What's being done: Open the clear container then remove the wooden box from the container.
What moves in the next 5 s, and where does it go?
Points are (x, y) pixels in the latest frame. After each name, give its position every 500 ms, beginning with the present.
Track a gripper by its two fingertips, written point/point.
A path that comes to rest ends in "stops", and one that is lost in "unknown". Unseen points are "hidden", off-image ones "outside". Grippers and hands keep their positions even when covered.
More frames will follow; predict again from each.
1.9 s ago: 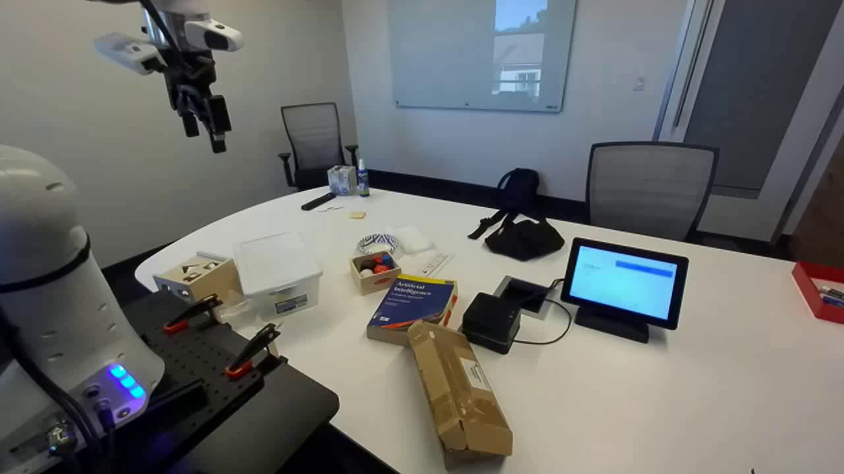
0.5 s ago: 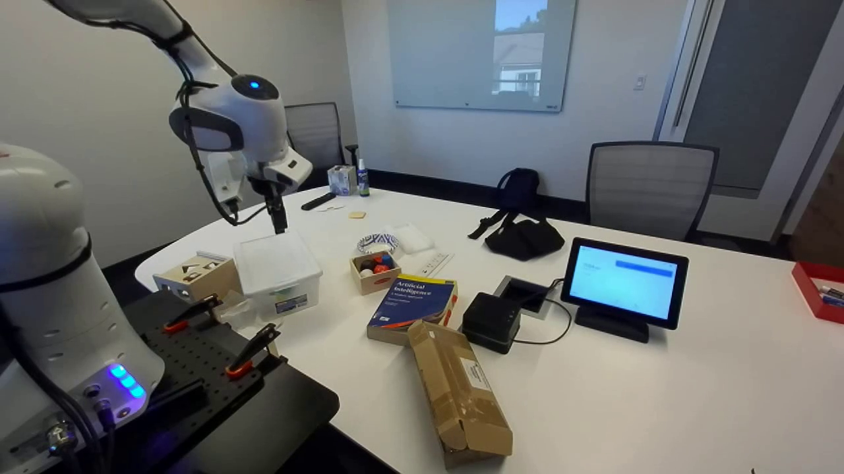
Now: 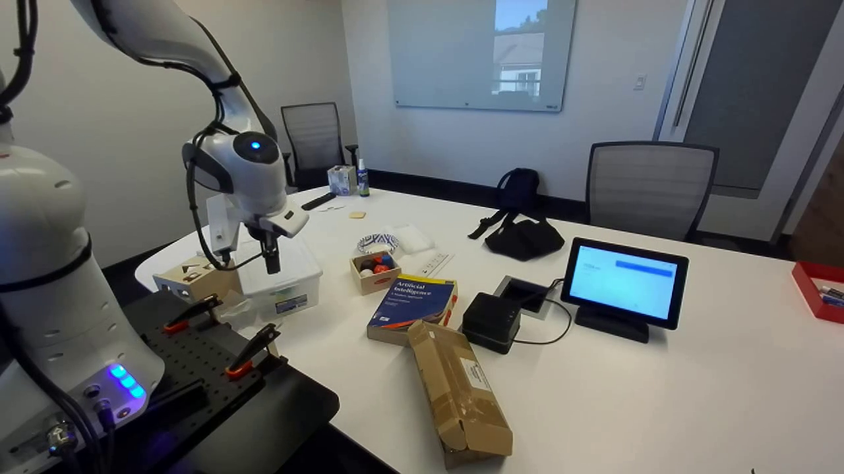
white container lid: (276, 262) (276, 262) (276, 262) (276, 262) (273, 262) (270, 262) (269, 261) (268, 260) (265, 258) (258, 256) (253, 253)
clear plastic container: (278, 280) (278, 280) (278, 280) (278, 280) (276, 280) (273, 280) (272, 279) (271, 277) (268, 276) (263, 275) (259, 274)
wooden shape-sorter box: (199, 283) (199, 283) (199, 283) (199, 283) (199, 283) (198, 283) (197, 283) (196, 283) (192, 284) (186, 285) (181, 286)
gripper: (274, 272)/(267, 244) (269, 298)/(264, 269) (274, 310)/(269, 281) (278, 308)/(273, 280) (281, 302)/(276, 274) (281, 295)/(277, 272) (281, 291)/(279, 280) (282, 289)/(279, 279) (281, 287)/(277, 278) (276, 284)/(271, 277) (272, 281)/(266, 274)

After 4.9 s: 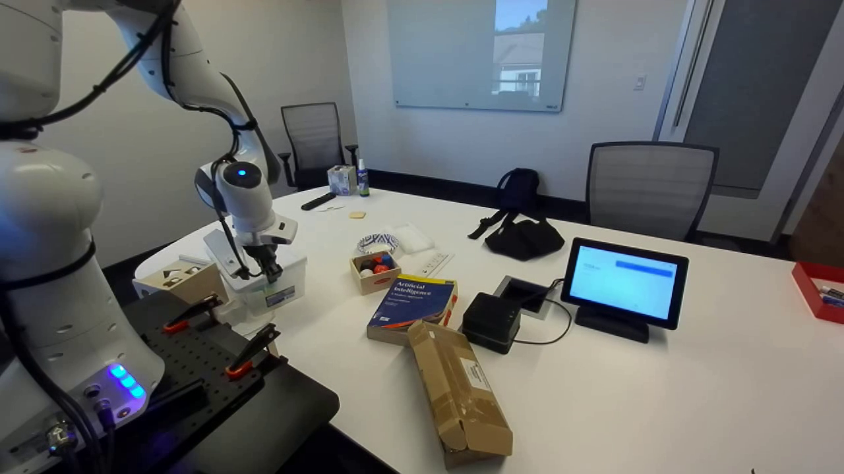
white container lid: (253, 254) (252, 251) (257, 242) (263, 235) (270, 245) (272, 248) (272, 248) (272, 248) (274, 246) (280, 241) (285, 237)
gripper: (272, 283)/(266, 276) (273, 276)/(266, 270) (272, 264)/(266, 257) (284, 239)/(280, 230) (311, 225)/(309, 212) (293, 239)/(288, 211) (251, 250)/(244, 222) (234, 270)/(228, 243) (253, 273)/(245, 247) (267, 268)/(260, 243) (285, 255)/(277, 230)

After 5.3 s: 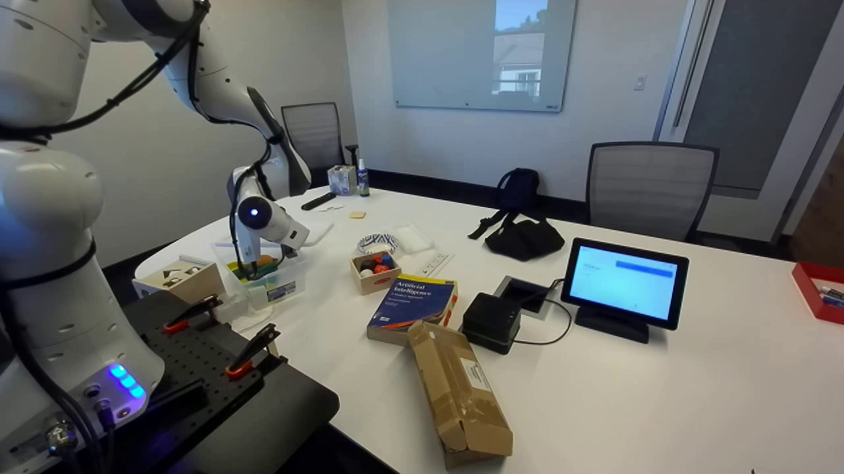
white container lid: (287, 234) (287, 234) (287, 234) (287, 234) (287, 235) (285, 235) (283, 235) (283, 236) (296, 237) (307, 239) (309, 242)
gripper: (293, 251)/(285, 225) (277, 258)/(269, 233) (250, 265)/(238, 243) (244, 281)/(229, 263) (255, 287)/(240, 270) (264, 287)/(250, 273) (271, 287)/(257, 275) (267, 286)/(253, 274) (255, 306)/(241, 294) (256, 309)/(244, 300) (257, 298)/(251, 294)

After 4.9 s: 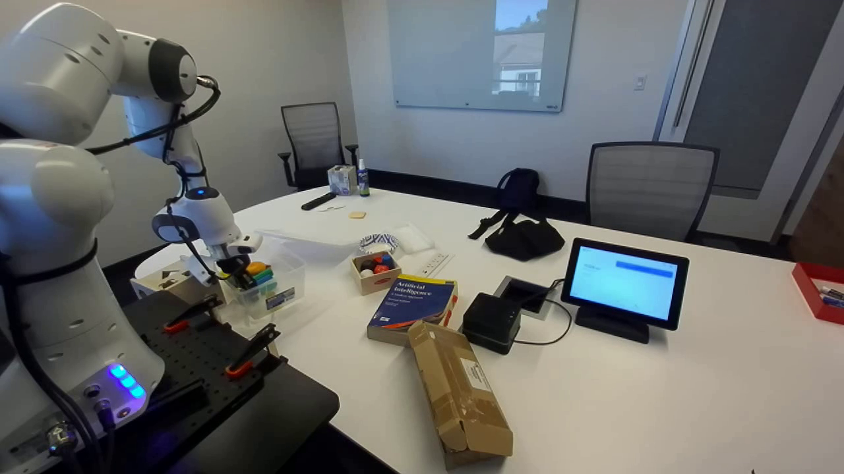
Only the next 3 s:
gripper: (256, 301)/(250, 296) (261, 289)/(256, 284) (276, 270)/(272, 264) (321, 226)/(318, 219) (356, 209)/(354, 201) (364, 256)/(363, 248) (367, 269)/(366, 261)

